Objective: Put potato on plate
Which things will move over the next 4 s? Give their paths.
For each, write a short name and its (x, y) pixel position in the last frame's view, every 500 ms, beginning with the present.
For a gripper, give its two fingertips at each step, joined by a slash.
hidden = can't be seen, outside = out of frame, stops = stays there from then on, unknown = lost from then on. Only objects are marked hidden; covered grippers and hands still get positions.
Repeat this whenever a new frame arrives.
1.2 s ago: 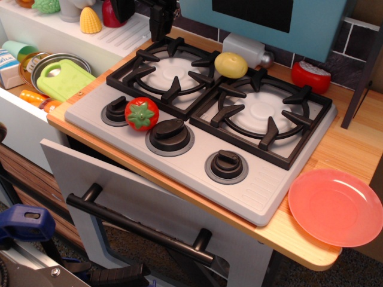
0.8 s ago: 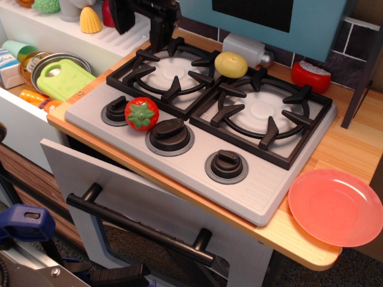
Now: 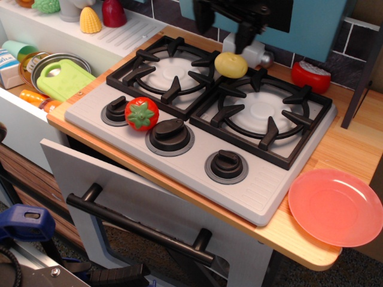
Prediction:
yellow potato: (231, 65) (231, 65) (233, 65) (234, 64) (239, 73) (258, 97) (276, 121) (295, 154) (307, 178)
black robot gripper: (202, 33)/(239, 53) (224, 48)/(259, 67) (220, 54)/(254, 71) (217, 59)/(250, 75) (223, 72)/(256, 87) (239, 97)/(273, 112) (255, 121)/(291, 138) (272, 153)/(311, 171) (282, 177)/(323, 196)

